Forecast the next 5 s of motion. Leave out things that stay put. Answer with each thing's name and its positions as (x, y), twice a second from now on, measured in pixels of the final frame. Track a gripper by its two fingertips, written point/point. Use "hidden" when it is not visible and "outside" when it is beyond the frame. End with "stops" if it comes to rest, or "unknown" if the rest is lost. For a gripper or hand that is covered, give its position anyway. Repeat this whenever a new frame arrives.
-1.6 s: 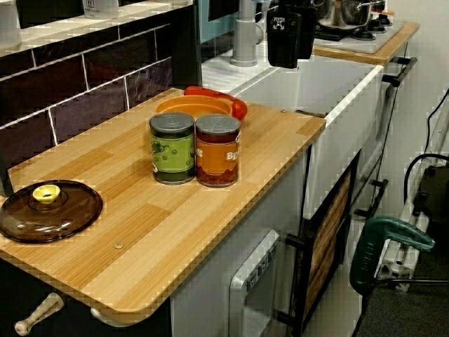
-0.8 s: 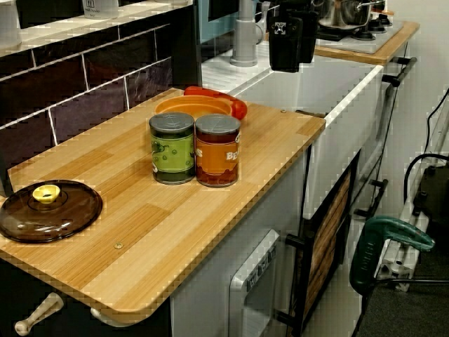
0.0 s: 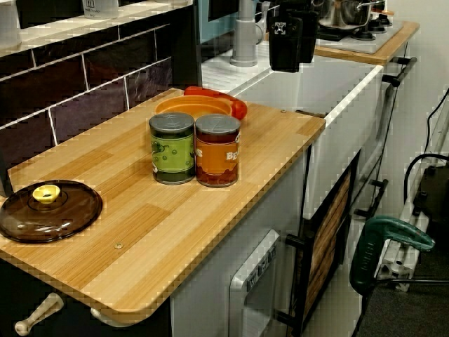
black robot gripper: (283, 71)/(300, 62) (283, 71)/(300, 62) (283, 71)/(300, 62) (294, 60)/(311, 57) (304, 48)/(322, 51) (291, 47)/(312, 51) (262, 53)/(287, 55) (236, 60)/(264, 61) (221, 75)/(252, 73) (206, 90)/(240, 85) (208, 99)/(242, 98)

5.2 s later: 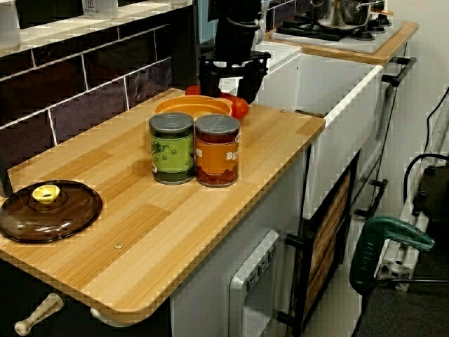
red sausage: (218, 101) (224, 97) (230, 92) (230, 77) (219, 78) (206, 86) (202, 94) (200, 102) (199, 110) stops
black robot gripper: (211, 103)/(245, 103) (219, 101)/(248, 98) (228, 99)/(252, 94) (229, 85)/(252, 78) (219, 87)/(243, 79) (208, 95)/(232, 87) (204, 101)/(230, 93) (201, 107)/(229, 98) (198, 112)/(228, 104) (202, 97)/(233, 89) (209, 85)/(240, 77)

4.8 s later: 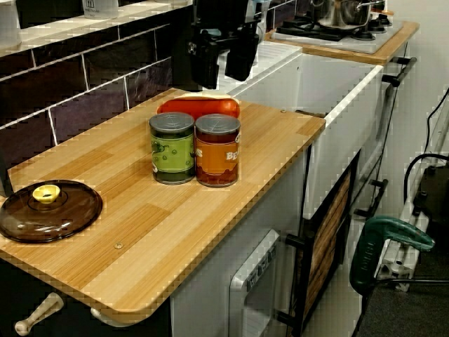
black robot gripper: (205, 87)/(236, 79) (215, 82)/(245, 75) (225, 77)/(255, 70) (232, 74)/(260, 67) (237, 73)/(261, 65) (239, 74)/(260, 66) (227, 83)/(249, 75) (216, 93)/(237, 85) (205, 103)/(225, 95) (205, 108)/(221, 100) (212, 108)/(221, 103)

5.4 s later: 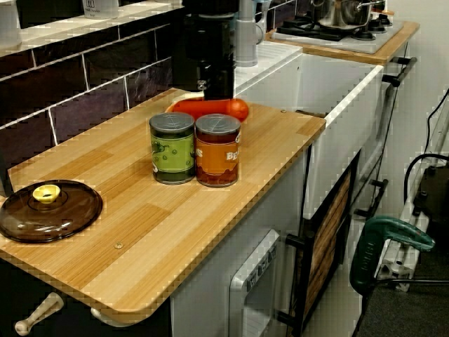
red sausage: (208, 111) (226, 107) (244, 102) (247, 86) (239, 61) (237, 45) (236, 29) (234, 17) hidden hidden hidden
orange pot: (204, 123) (222, 119) (239, 116) (243, 100) (236, 77) (235, 62) (234, 48) (232, 35) (226, 24) (220, 13) (214, 1)
black robot gripper: (217, 109)/(222, 105) (235, 103)/(240, 98) (253, 97)/(258, 92) (257, 80)/(261, 76) (250, 56)/(255, 53) (249, 41)/(254, 38) (247, 26)/(252, 23) (246, 14)/(250, 11) outside outside outside

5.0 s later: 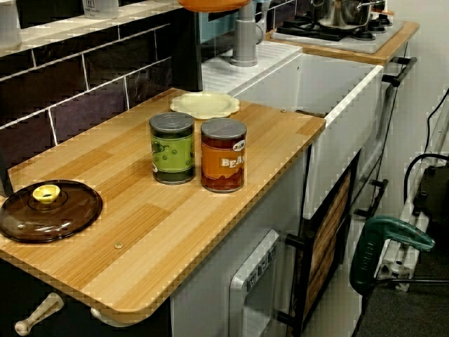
red sausage: hidden hidden hidden (245, 29) (261, 50) (277, 72) (276, 86) (271, 98) (267, 106) stops
orange pot: (214, 1) (224, 17) (234, 32) (244, 49) (260, 68) (275, 87) (275, 100) (271, 111) (269, 118) stops
black robot gripper: outside outside outside (258, 29)/(263, 25) (275, 49)/(280, 45) (292, 69)/(297, 65) (290, 80)/(299, 77) (284, 89)/(297, 86) (275, 94)/(293, 91) (262, 91)/(288, 89) (249, 88)/(283, 87)

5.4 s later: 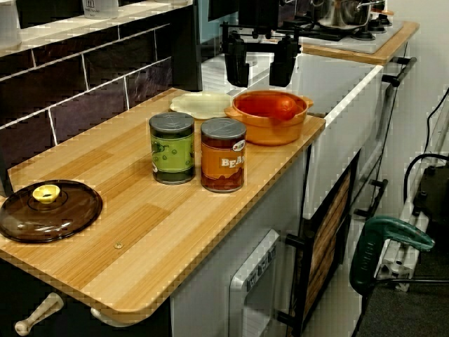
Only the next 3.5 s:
red sausage: (267, 106) (268, 106) (270, 104) (272, 101) (275, 98) (256, 74) (238, 49) (211, 55)
black robot gripper: (239, 86)/(279, 86) (249, 103)/(289, 101) (256, 115)/(294, 112) (258, 119)/(290, 113) (260, 123)/(286, 114) (241, 97)/(267, 91) (222, 72)/(249, 68) (195, 75)/(222, 74)

